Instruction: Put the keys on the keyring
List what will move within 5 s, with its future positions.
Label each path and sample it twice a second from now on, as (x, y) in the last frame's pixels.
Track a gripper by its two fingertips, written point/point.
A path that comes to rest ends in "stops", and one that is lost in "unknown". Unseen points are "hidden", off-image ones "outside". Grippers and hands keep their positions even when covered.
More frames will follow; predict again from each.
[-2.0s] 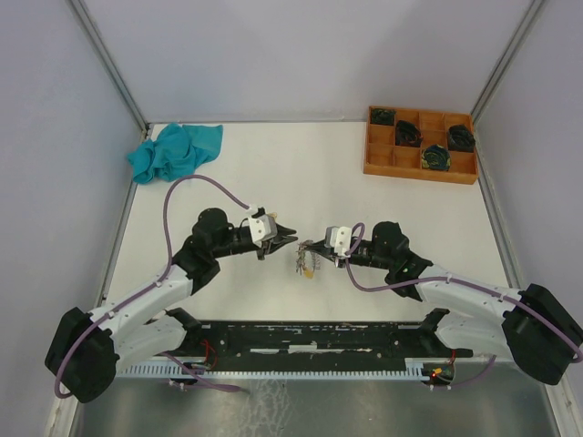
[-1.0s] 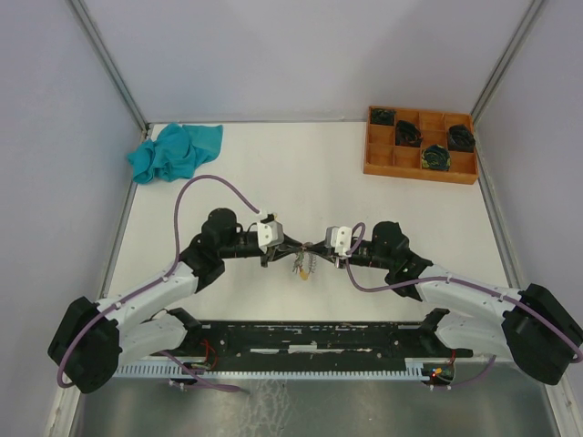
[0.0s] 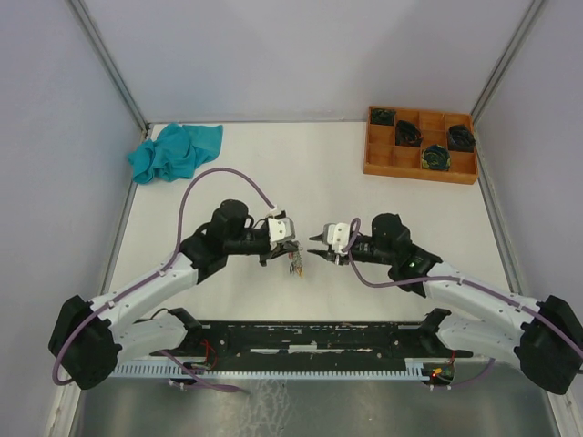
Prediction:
robot's left gripper: (298, 248)/(298, 248) (297, 250)/(297, 250) (297, 252)/(297, 252) (294, 235)/(295, 239) (295, 235)/(296, 240) (290, 228)/(291, 233) (295, 235)/(296, 239) (296, 240)/(297, 242) (297, 241)/(297, 242) (296, 245)/(296, 245) (295, 247)/(295, 247)
robot's right gripper: (308, 250)/(309, 240) (302, 255)/(303, 248) (298, 251)/(298, 251) (297, 248)/(297, 248) (297, 232)/(297, 232) (298, 233)/(298, 233) (298, 238)/(298, 238) (299, 239)/(299, 239) (299, 240)/(299, 240) (302, 244)/(302, 238) (305, 254)/(305, 244)

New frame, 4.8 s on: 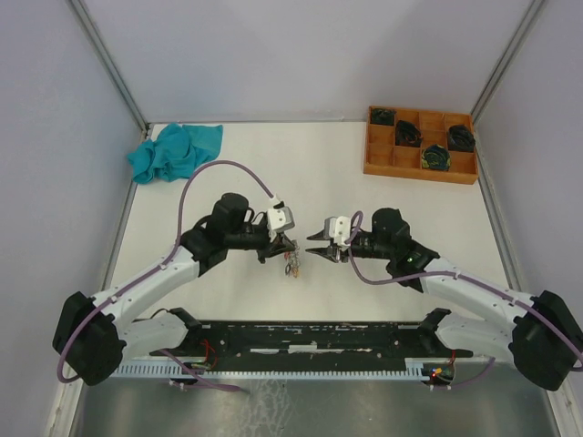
large keyring with keys and yellow sleeve: (292, 259) (294, 259) (297, 262) (296, 258) (296, 255) (298, 254) (299, 253) (301, 255) (302, 257) (305, 261) (311, 264)
robot's left gripper: (295, 248)/(295, 248) (295, 248)/(295, 248) (295, 251)/(295, 251) (295, 251)/(295, 251) (285, 234)/(288, 241) (284, 231)/(288, 238) (290, 232)/(293, 241) (294, 239)/(295, 246) (295, 243)/(296, 246) (296, 245)/(296, 245) (298, 247)/(298, 247)
robot's right gripper: (306, 249)/(307, 239) (302, 254)/(302, 245) (297, 250)/(297, 246) (296, 249)/(296, 249) (300, 240)/(300, 240) (301, 236)/(301, 236) (300, 239)/(300, 239) (300, 244)/(300, 244) (301, 245)/(301, 245) (300, 244)/(300, 244) (300, 236)/(300, 236)

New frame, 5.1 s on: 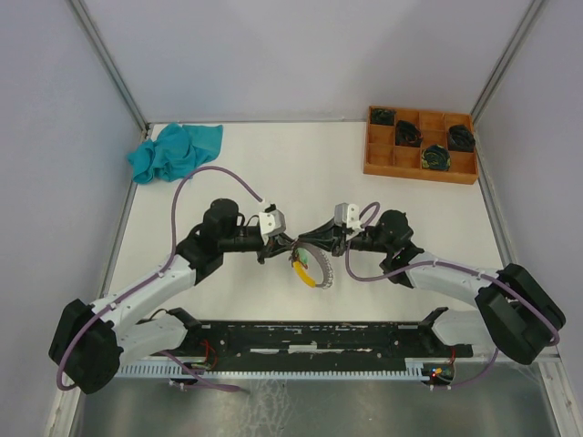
large keyring with keys and yellow sleeve: (312, 265) (294, 245) (300, 252) (301, 253) (301, 254) (301, 254) (300, 255) (300, 255) (299, 254) stops
robot's left gripper: (298, 246)/(298, 246) (284, 233)/(287, 241) (292, 238)/(293, 244) (291, 234)/(293, 240) (292, 235)/(293, 238) (292, 236)/(293, 239) (294, 239)/(294, 241) (295, 241)/(296, 242) (298, 242)/(298, 242) (294, 237)/(294, 237) (291, 242)/(291, 242)
robot's right gripper: (299, 236)/(299, 236) (300, 235)/(300, 235) (300, 236)/(300, 236) (300, 238)/(300, 238) (299, 240)/(299, 240) (299, 241)/(299, 241) (299, 241)/(299, 241) (299, 241)/(299, 241) (300, 240)/(300, 240) (307, 246)/(308, 239) (305, 244)/(306, 235)

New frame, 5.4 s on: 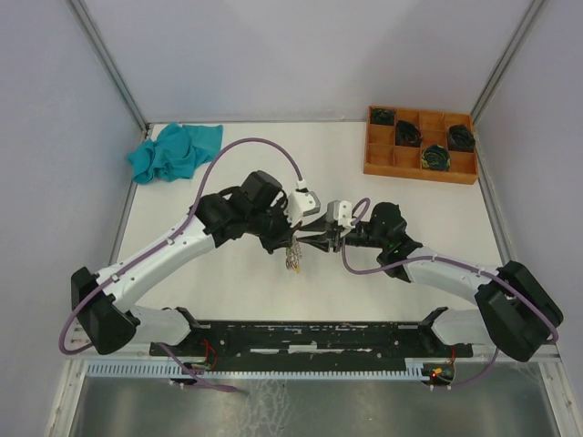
large keyring with keys and yellow sleeve: (293, 253) (294, 256) (296, 255) (297, 255) (297, 251) (297, 247) stops
robot's left gripper: (291, 244)/(291, 244) (291, 244)/(291, 244) (293, 242)/(293, 242) (294, 243)/(294, 243) (294, 242)/(294, 242) (284, 225)/(288, 231) (279, 225)/(283, 232) (288, 229)/(292, 237) (292, 232)/(294, 237) stops

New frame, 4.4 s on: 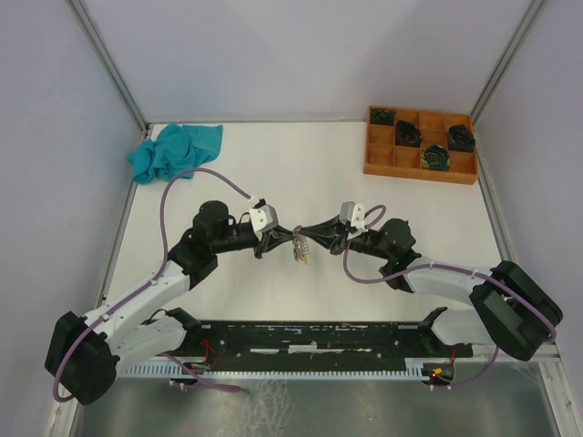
robot's left gripper: (293, 235)/(294, 236) (294, 235)/(294, 237) (295, 236)/(295, 236) (299, 234)/(299, 234) (292, 226)/(295, 230) (284, 220)/(287, 225) (290, 220)/(293, 226) (295, 226)/(297, 230) (296, 229)/(296, 229) (294, 229)/(294, 229) (291, 239)/(291, 239)
robot's right gripper: (300, 230)/(300, 230) (298, 231)/(298, 231) (298, 229)/(298, 229) (298, 223)/(298, 223) (299, 221)/(299, 221) (298, 223)/(298, 223) (298, 225)/(298, 225) (298, 225)/(298, 225) (298, 225)/(298, 225) (305, 234)/(307, 227) (308, 243)/(309, 235)

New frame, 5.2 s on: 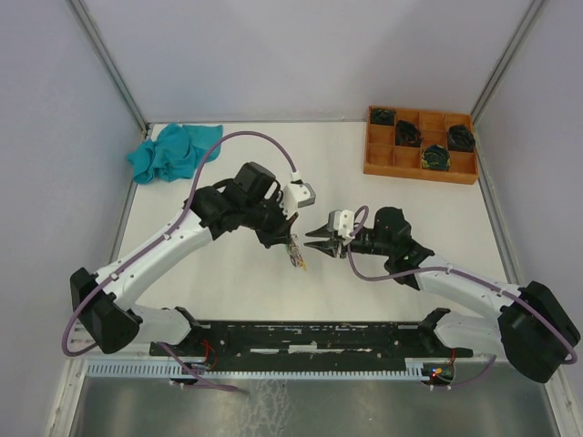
large keyring with keys and yellow sleeve: (295, 251) (296, 253) (296, 253) (295, 251) (294, 245) (295, 242) (297, 242) (300, 242) stops
robot's left gripper: (289, 241)/(289, 241) (290, 242)/(290, 242) (292, 244)/(292, 244) (292, 244)/(292, 244) (283, 230)/(287, 236) (280, 222)/(285, 229) (284, 216)/(288, 224) (289, 225)/(292, 231) (293, 228)/(294, 230) (296, 233)/(296, 233) (298, 230)/(298, 230)
robot's right gripper: (305, 243)/(306, 235) (296, 240)/(297, 233) (295, 239)/(295, 234) (293, 237)/(293, 237) (297, 230)/(297, 230) (298, 224)/(298, 224) (298, 225)/(298, 225) (298, 226)/(298, 226) (297, 228)/(297, 228) (297, 225)/(297, 225) (297, 221)/(297, 221)

